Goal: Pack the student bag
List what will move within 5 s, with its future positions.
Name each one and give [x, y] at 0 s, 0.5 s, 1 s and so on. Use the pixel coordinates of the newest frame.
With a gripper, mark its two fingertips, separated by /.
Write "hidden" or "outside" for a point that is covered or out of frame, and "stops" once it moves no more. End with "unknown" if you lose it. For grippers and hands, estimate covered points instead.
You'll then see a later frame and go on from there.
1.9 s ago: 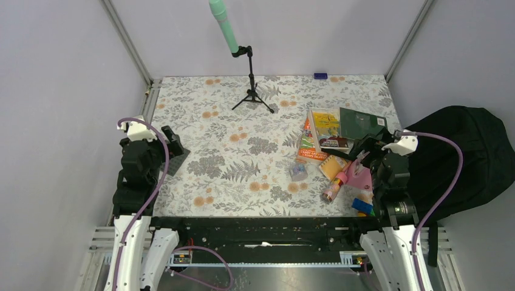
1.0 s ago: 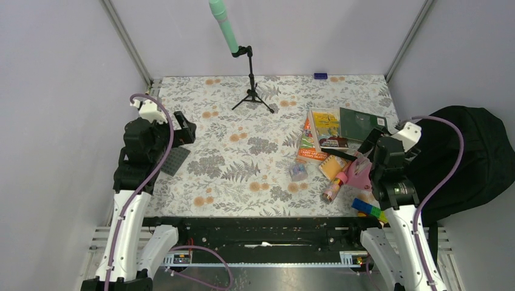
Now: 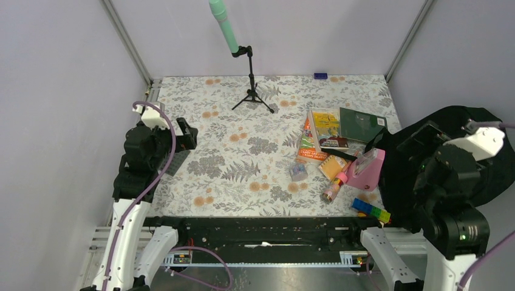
black backpack: [445, 164] [445, 164] [445, 164] [445, 164] [445, 164] [445, 164] [439, 156] [417, 123] [350, 97] [264, 103] [238, 121]
robot's left gripper: [172, 131]/[197, 129] [178, 132]/[203, 132] [179, 133]/[204, 133] [179, 135]/[204, 135] [180, 135]/[205, 135] [180, 136]/[205, 136] [180, 136]/[205, 136] [179, 136]/[205, 136] [179, 135]/[204, 135] [185, 132]/[210, 136] [188, 135]/[211, 140]
robot's right gripper: [416, 133]/[448, 153] [425, 128]/[456, 150] [436, 127]/[461, 148] [450, 129]/[469, 150] [448, 131]/[470, 154] [455, 136]/[458, 139] [469, 111]/[469, 111] [452, 51]/[452, 51] [370, 12]/[370, 12] [267, 53]/[267, 53] [241, 96]/[241, 96]

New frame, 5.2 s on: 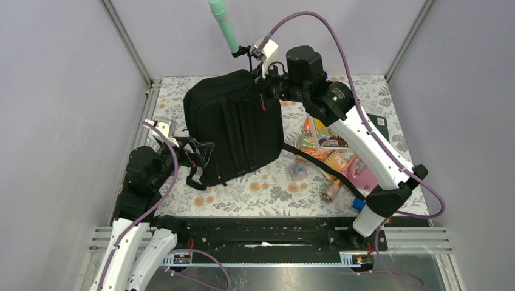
black backpack: [233, 126] [232, 130] [233, 133] [237, 134] [242, 137] [248, 140] [250, 155] [248, 157] [248, 157] [235, 147] [226, 135]
robot's left gripper: [191, 138]/[213, 143] [204, 138]/[206, 138] [205, 143]/[205, 143] [217, 147]/[217, 147] [237, 160]/[237, 160] [222, 131]/[241, 149] [197, 112]/[222, 116] [200, 113]/[223, 127] [223, 118]/[225, 119] [214, 108]/[214, 108] [203, 98]/[203, 98]
robot's right gripper: [242, 96]/[242, 96] [249, 103]/[249, 102] [249, 121]/[272, 116] [235, 105]/[259, 108] [240, 104]/[250, 104] [246, 103]/[246, 103] [241, 122]/[241, 122] [237, 122]/[237, 122] [235, 120]/[235, 120] [253, 104]/[272, 85] [266, 140]/[283, 133]

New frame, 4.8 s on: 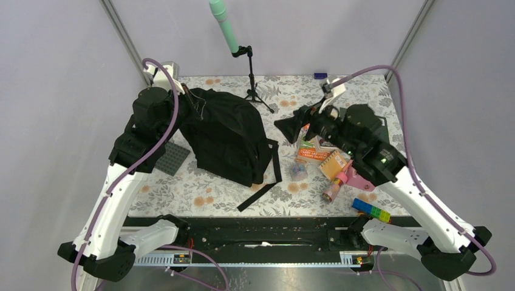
robot's left gripper: [204, 100]/[204, 100] [202, 97]/[203, 97] [202, 97]/[202, 97] [201, 96]/[201, 96] [202, 96]/[202, 96] [204, 95]/[204, 95] [209, 94]/[210, 94] [210, 103]/[210, 103] [210, 104]/[211, 104] [210, 103]/[210, 103] [198, 104]/[222, 116]
robot's right gripper: [274, 122]/[292, 112] [254, 163]/[266, 160] [248, 165]/[257, 165] [251, 162]/[256, 162] [252, 159]/[252, 159] [244, 130]/[244, 130] [218, 128]/[220, 127] [249, 157]/[268, 140] [251, 157]/[272, 139] [255, 147]/[258, 144] [256, 148]/[257, 147]

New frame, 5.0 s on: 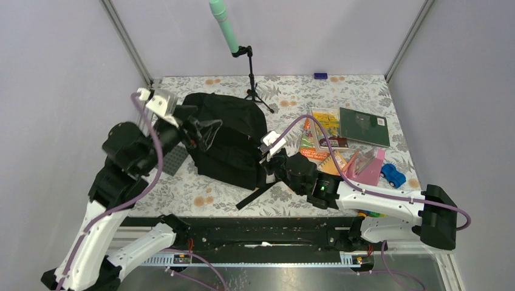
robot's left gripper: [200, 107]/[223, 120] [238, 140]/[253, 148] [247, 134]/[254, 136] [249, 139]/[253, 141] [249, 140]/[249, 140] [222, 124]/[222, 124] [204, 126]/[204, 126] [207, 128]/[207, 128] [212, 128]/[212, 128] [211, 127]/[211, 127] [190, 119]/[190, 119]
robot's right gripper: [256, 148]/[257, 147] [255, 148]/[256, 148] [255, 149]/[255, 148] [254, 149]/[255, 148] [256, 147]/[256, 146] [261, 144]/[262, 144] [263, 144]/[264, 143] [261, 146]/[282, 129] [230, 135]/[247, 109] [229, 121]/[232, 116] [236, 114]/[236, 114]

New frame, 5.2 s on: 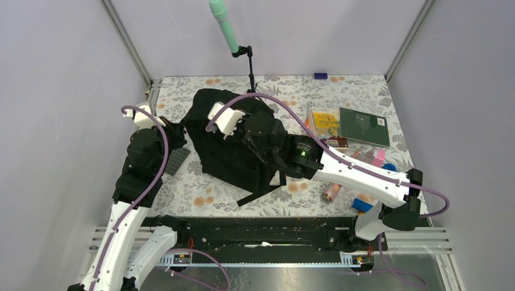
black backpack: [232, 140] [234, 142] [237, 146] [238, 148] [237, 147] [235, 144] [232, 139] [227, 134] stops
robot's left gripper: [182, 123]/[182, 123] [188, 133]/[188, 133] [176, 135]/[196, 129] [203, 114]/[223, 132] [213, 109]/[233, 128] [218, 108]/[230, 119] [221, 110]/[222, 110] [215, 103]/[215, 103] [217, 102]/[217, 102] [217, 104]/[218, 104] [213, 103]/[222, 104]
robot's right gripper: [238, 113]/[239, 113] [237, 114]/[237, 114] [244, 115]/[244, 115] [240, 117]/[240, 117] [240, 117]/[240, 117] [240, 117]/[240, 117] [238, 105]/[248, 94] [246, 105]/[270, 93] [231, 123]/[246, 122] [210, 122]/[221, 120] [213, 120]/[213, 120]

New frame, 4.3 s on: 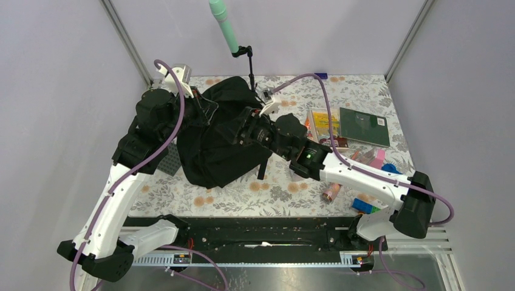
robot's left gripper: [217, 104]/[217, 104] [218, 104]/[218, 104] [199, 104]/[219, 110] [197, 107]/[215, 115] [202, 104]/[203, 104] [208, 108]/[209, 109] stops
robot's right gripper: [215, 126]/[227, 124] [211, 121]/[213, 120] [215, 120]/[215, 120] [216, 121]/[216, 121] [229, 158]/[229, 158] [247, 171]/[264, 165] [239, 165]/[259, 145] [277, 129]/[304, 121] [322, 114]/[349, 118] [353, 124]/[372, 139] [361, 123]/[368, 143]

